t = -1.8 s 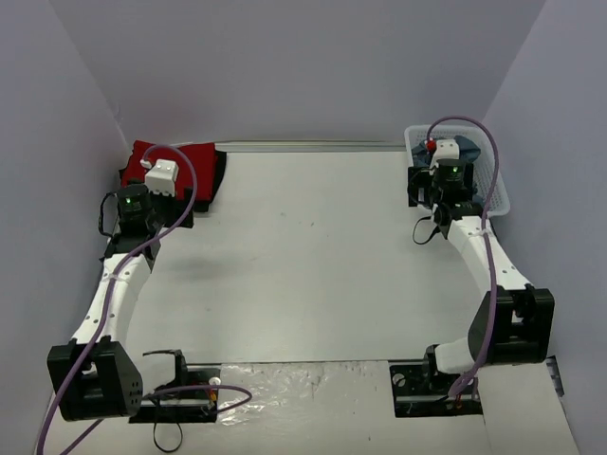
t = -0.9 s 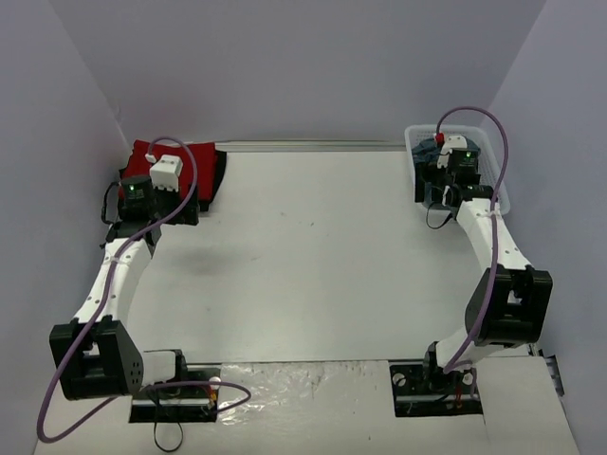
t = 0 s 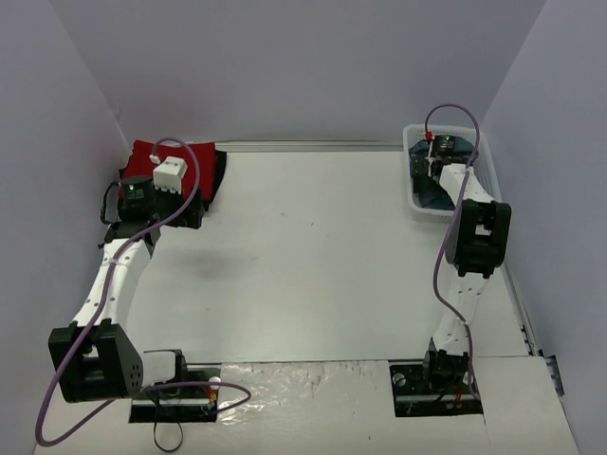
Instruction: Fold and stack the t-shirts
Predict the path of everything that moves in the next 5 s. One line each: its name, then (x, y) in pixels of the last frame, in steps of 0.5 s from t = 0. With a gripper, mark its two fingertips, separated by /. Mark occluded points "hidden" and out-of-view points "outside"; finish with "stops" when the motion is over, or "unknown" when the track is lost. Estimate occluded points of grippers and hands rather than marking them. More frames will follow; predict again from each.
teal t-shirt: (443, 173) (443, 167) (426, 172) (387, 202) (370, 227) (370, 224) (370, 224) (370, 224) (370, 224) (362, 219) (346, 209)
left gripper: (196, 227)/(175, 225) (197, 227)/(176, 225) (197, 227)/(176, 225) (196, 227)/(175, 225) (223, 230)/(202, 236) (282, 247)/(260, 267) (302, 274)/(278, 287) (302, 281)/(282, 290) (296, 279)/(284, 284) (274, 262)/(271, 264) (244, 227)/(241, 230)
right gripper: (418, 191)/(429, 191) (426, 147)/(432, 148) (407, 141)/(410, 141) (370, 195)/(381, 189) (380, 229)/(402, 216) (387, 241)/(408, 229) (396, 244)/(417, 235) (396, 245)/(417, 237) (396, 248)/(417, 240) (398, 247)/(419, 240) (401, 246)/(422, 240)

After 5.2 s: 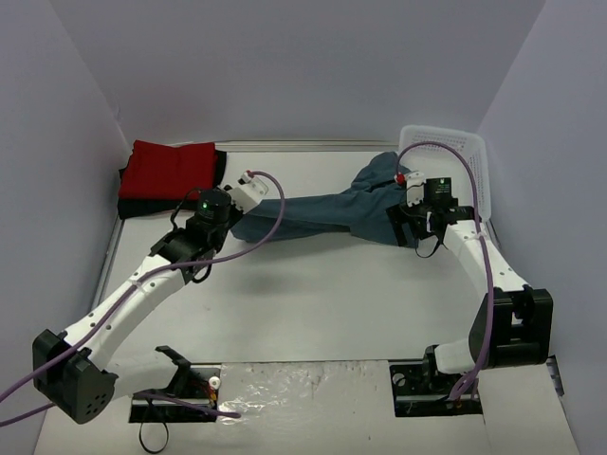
teal t-shirt: (340, 208) (315, 220) (315, 222) (315, 222) (315, 222) (315, 222) (315, 222) (315, 222) (315, 222) (315, 222) (316, 227)
white plastic basket: (444, 173) (441, 174) (445, 173) (449, 173) (454, 173) stops
left gripper: (234, 217)/(231, 220) (222, 221)/(219, 224) (222, 228)/(219, 231) (222, 230)/(219, 232) (223, 230)/(220, 233) (223, 231)/(220, 234) (222, 232)/(219, 234) (222, 232)/(219, 235) (220, 231)/(217, 234) (218, 230)/(215, 233) (199, 209)/(196, 211)
right gripper: (401, 245)/(422, 239) (405, 227)/(425, 219) (409, 221)/(425, 216) (417, 221)/(433, 217) (433, 228)/(451, 224) (427, 235)/(446, 230) (403, 242)/(421, 234) (381, 249)/(399, 237) (374, 247)/(387, 241) (378, 243)/(382, 242) (396, 217)/(400, 218)

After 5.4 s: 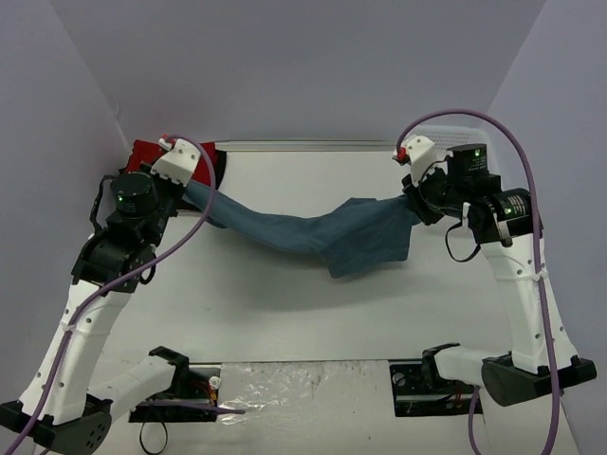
teal t-shirt: (317, 231) (304, 234) (300, 236) (300, 238) (300, 238) (300, 238) (300, 237) (300, 235) (293, 226) (302, 237) (291, 247)
left gripper: (184, 192)/(181, 195) (204, 208)/(201, 211) (210, 218)/(207, 221) (211, 226)/(208, 228) (211, 229)/(208, 232) (211, 229)/(208, 232) (211, 229)/(208, 232) (208, 227)/(205, 230) (181, 206)/(178, 209) (130, 197)/(128, 200) (182, 181)/(179, 183)
right gripper: (410, 197)/(413, 200) (382, 199)/(396, 193) (373, 209)/(391, 199) (362, 228)/(380, 218) (352, 239)/(369, 230) (354, 236)/(363, 231) (361, 227)/(365, 225) (372, 212)/(376, 210) (406, 182)/(409, 185) (478, 167)/(481, 170) (423, 138)/(426, 140)

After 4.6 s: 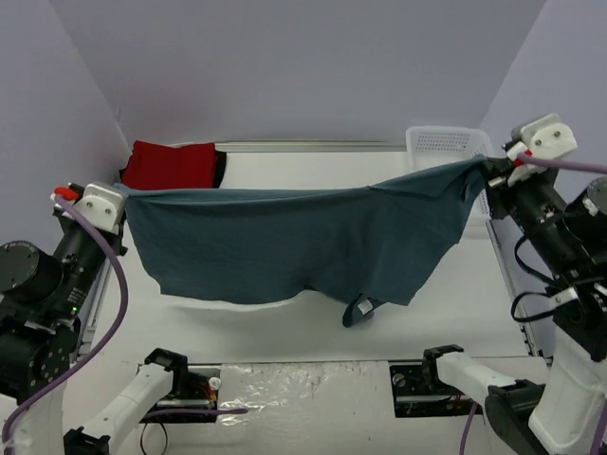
teal t-shirt: (303, 238) (289, 248) (292, 257) (292, 257) (292, 257) (292, 257) (294, 256) (300, 244) (304, 237) stops
left gripper: (124, 196)/(121, 199) (190, 178)/(187, 181) (233, 187)/(216, 210) (215, 219)/(196, 246) (216, 236)/(201, 258) (223, 234)/(216, 244) (234, 226)/(230, 230) (241, 212)/(238, 215) (244, 201)/(241, 204) (228, 210)/(214, 228) (224, 270)/(202, 289)
right gripper: (487, 165)/(489, 169) (414, 134)/(417, 136) (369, 181)/(387, 172) (382, 221)/(402, 209) (382, 227)/(397, 219) (372, 218)/(379, 215) (372, 212)/(376, 210) (374, 199)/(378, 197) (374, 191)/(378, 189) (377, 212)/(394, 202) (388, 247)/(407, 236)

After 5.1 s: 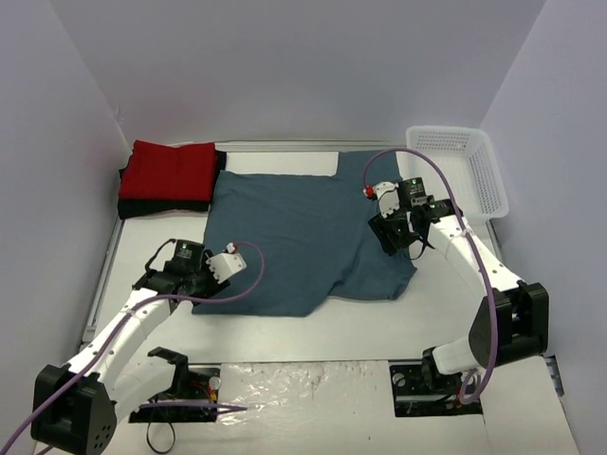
teal t-shirt: (304, 237) (304, 237) (304, 237) (305, 236) (309, 232) (311, 228) (312, 227) (312, 221) (311, 217) stops
left gripper: (224, 283)/(200, 301) (220, 304)/(193, 321) (216, 310)/(192, 323) (209, 301)/(199, 307) (209, 272)/(205, 275) (210, 253)/(206, 255) (208, 249)/(204, 252) (208, 252)/(204, 255) (209, 255)/(205, 258) stops
right gripper: (390, 254)/(410, 243) (388, 256)/(408, 245) (387, 258)/(407, 246) (393, 264)/(412, 252) (391, 282)/(408, 266) (390, 294)/(400, 282) (394, 294)/(399, 289) (391, 239)/(395, 236) (382, 212)/(393, 204) (392, 232)/(409, 220) (392, 262)/(408, 247)

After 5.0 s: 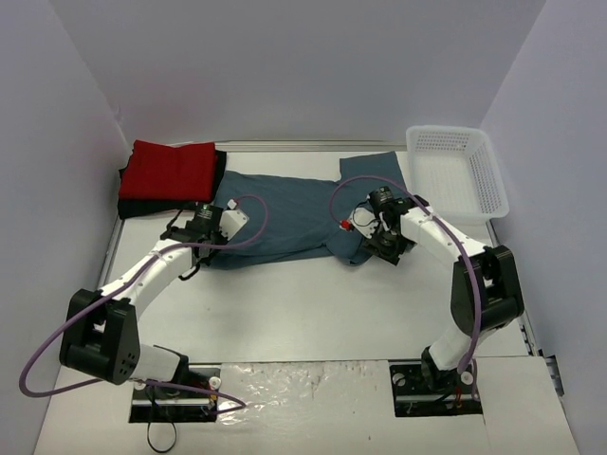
teal t-shirt: (311, 216) (311, 216) (311, 218) (310, 222) (312, 225) (314, 226) (318, 217) (327, 206) (322, 233) (308, 237) (305, 204)
left gripper: (212, 256)/(209, 259) (213, 255)/(210, 258) (213, 255)/(209, 258) (212, 255)/(208, 258) (210, 254)/(206, 257) (208, 249)/(204, 252) (209, 212)/(205, 215) (195, 180)/(192, 183) (156, 201)/(153, 204) (194, 159)/(191, 162) (209, 134)/(206, 136)
right gripper: (392, 264)/(408, 248) (385, 261)/(397, 247) (387, 251)/(393, 244) (393, 241)/(397, 237) (399, 242)/(403, 239) (406, 229)/(409, 226) (409, 172)/(412, 171) (433, 147)/(437, 148) (505, 167)/(508, 170) (432, 114)/(436, 116) (410, 99)/(414, 100)

